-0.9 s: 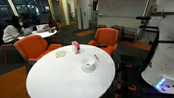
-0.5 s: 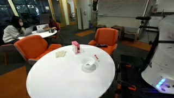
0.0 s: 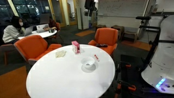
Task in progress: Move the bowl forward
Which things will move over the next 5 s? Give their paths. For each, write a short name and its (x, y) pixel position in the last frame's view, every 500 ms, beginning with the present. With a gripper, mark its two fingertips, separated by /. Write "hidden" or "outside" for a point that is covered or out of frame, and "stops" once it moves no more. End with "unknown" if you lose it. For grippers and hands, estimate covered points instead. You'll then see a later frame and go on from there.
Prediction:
white bowl: (88, 62) (88, 62) (88, 62) (88, 62) (88, 62) (87, 62) (87, 63) (90, 66) (93, 69) (94, 70) (94, 70)
gripper: (90, 17)/(86, 16) (90, 37)/(87, 38) (90, 44)/(89, 45) (89, 52)/(88, 53) (88, 57)/(87, 59) (87, 58)/(87, 59) (84, 59)/(84, 59) (82, 60)/(82, 61) (88, 67)/(88, 67) (89, 67)/(90, 67) (85, 66)/(88, 67)

